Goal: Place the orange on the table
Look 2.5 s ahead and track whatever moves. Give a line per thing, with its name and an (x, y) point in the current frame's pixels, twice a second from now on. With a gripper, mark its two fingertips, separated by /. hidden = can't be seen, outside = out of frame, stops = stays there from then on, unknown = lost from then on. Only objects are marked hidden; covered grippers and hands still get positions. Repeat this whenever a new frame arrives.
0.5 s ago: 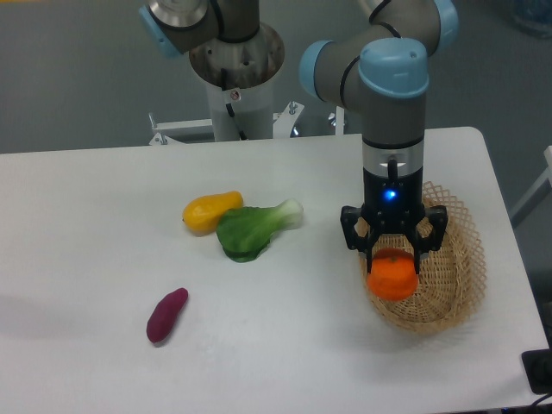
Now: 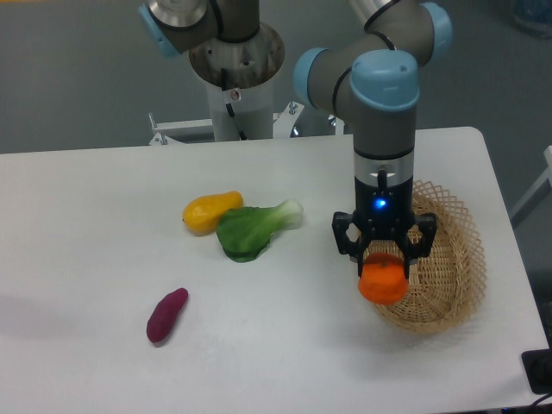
orange: (383, 279) (334, 300) (293, 327) (270, 339) (266, 342) (266, 344)
gripper: (397, 277)/(367, 276) (352, 294)/(325, 292) (309, 322)/(284, 321) (281, 335)/(253, 334) (283, 336)/(248, 335) (294, 331)/(246, 330)

